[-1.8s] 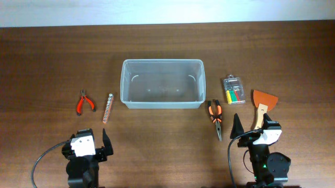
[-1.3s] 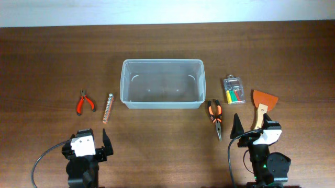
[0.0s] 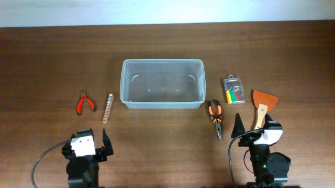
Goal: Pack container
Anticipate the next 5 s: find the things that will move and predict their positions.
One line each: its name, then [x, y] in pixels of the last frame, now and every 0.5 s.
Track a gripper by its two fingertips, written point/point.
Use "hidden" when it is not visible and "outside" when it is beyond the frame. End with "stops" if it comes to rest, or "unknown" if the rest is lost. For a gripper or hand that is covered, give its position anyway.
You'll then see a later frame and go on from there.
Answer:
clear case of colored screwdrivers: [234, 90] [234, 90] [234, 90] [234, 90] [234, 90] [234, 90] [234, 90] [235, 91] [238, 78] [232, 62] [186, 69]
robot's right gripper: [238, 114]/[265, 114] [246, 88]/[276, 89] [238, 57]/[265, 53] [229, 74]/[253, 71] [227, 81]/[249, 78] [224, 94]/[245, 91] [224, 94]/[244, 90] [228, 93]/[240, 90] [230, 81]/[242, 78] [221, 61]/[234, 59] [175, 68]/[189, 66]

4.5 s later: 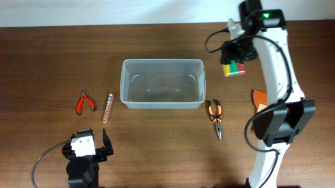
clear case of colored screwdrivers: [232, 62] [186, 69] [182, 84] [183, 91] stops
robot's right gripper: [221, 61]/[234, 59] [175, 68]/[189, 66] [173, 83]/[186, 82] [174, 94]/[190, 93] [171, 87]/[189, 85] [192, 65]/[213, 63] [217, 63]/[239, 59] [217, 54]/[242, 49] [223, 60]/[249, 54] [223, 96]/[245, 93] [217, 109]/[237, 106]

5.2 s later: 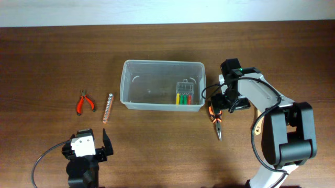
orange and black long-nose pliers: [216, 118] [216, 118] [216, 118] [218, 120] [220, 114] [216, 91] [204, 82] [168, 81] [169, 88] [169, 93] [169, 93]
robot's right gripper: [217, 111]/[237, 108] [217, 110]/[234, 108] [216, 112]/[231, 110] [221, 112]/[226, 111] [224, 107]/[226, 107] [229, 72]/[231, 72] [205, 67]/[207, 67] [168, 64]/[170, 63] [168, 71]/[168, 71] [168, 87]/[173, 82] [169, 87]/[176, 80]

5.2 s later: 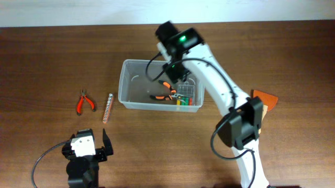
robot's right gripper: [175, 77]/[186, 71] [236, 65]/[258, 66] [249, 48]/[277, 49] [255, 51]/[284, 51] [263, 56]/[294, 57] [265, 101]/[289, 111] [251, 106]/[275, 113] [248, 114]/[270, 123] [253, 116]/[264, 120] [256, 118]/[261, 121] [261, 104]/[270, 107]

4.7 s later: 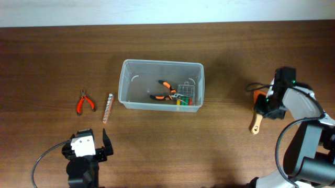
orange scraper with wooden handle: [262, 109] [262, 109] [262, 109] [263, 107] [267, 99] [271, 90] [214, 65] [169, 61] [159, 72] [159, 77] [160, 82]
robot's right gripper: [259, 113]/[263, 114] [260, 104]/[272, 108] [256, 112]/[267, 118] [253, 116]/[266, 122] [260, 118]/[261, 119] [266, 104]/[267, 104] [228, 58]/[229, 57] [175, 70]/[176, 69] [171, 80]/[171, 79] [173, 86]/[173, 86] [171, 95]/[178, 84]

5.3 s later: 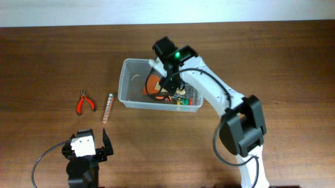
robot's left gripper: [75, 135]/[103, 130] [75, 135]/[103, 130] [75, 135]/[103, 130] [75, 135]/[103, 130] [76, 122]/[105, 120] [84, 98]/[111, 98] [87, 98]/[111, 100] [101, 108]/[109, 109] [104, 110]/[112, 110] [107, 112]/[110, 112] [108, 112]/[110, 112]
robot's right gripper: [169, 88]/[179, 76] [243, 42]/[273, 40] [303, 50]/[332, 63] [300, 50]/[328, 64] stops

